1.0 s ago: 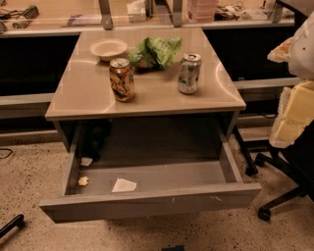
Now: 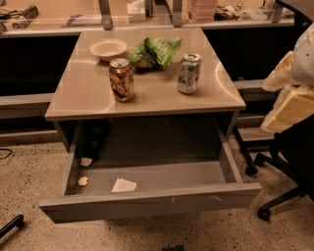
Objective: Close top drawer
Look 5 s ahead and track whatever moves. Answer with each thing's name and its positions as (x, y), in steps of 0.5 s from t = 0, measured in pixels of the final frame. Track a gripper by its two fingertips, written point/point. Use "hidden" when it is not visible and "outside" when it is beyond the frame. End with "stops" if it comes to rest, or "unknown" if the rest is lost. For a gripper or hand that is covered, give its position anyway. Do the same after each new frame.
white gripper with yellow fingers: (263, 87)/(262, 128) (248, 130)/(248, 153) (233, 173)/(234, 178) (215, 201)/(216, 207) (213, 207)/(214, 213) (208, 215)/(209, 221) (205, 219)/(207, 225) (205, 217)/(207, 222) (204, 211)/(205, 217) (200, 206)/(201, 211) (198, 200)/(199, 206)

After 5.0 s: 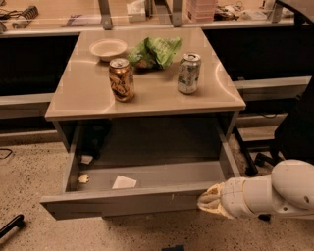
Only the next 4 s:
gray top drawer: (150, 163) (150, 156) (149, 149) (149, 142) (148, 135) (148, 131) (147, 126) (147, 123) (147, 123)
white gripper with yellow fingers: (198, 200)/(199, 206) (197, 191)/(198, 196) (195, 182)/(196, 187) (193, 173)/(194, 178) (192, 164)/(192, 169) (189, 158)/(189, 163) (186, 152)/(186, 156) (184, 150)/(184, 154) (184, 155)/(185, 160)

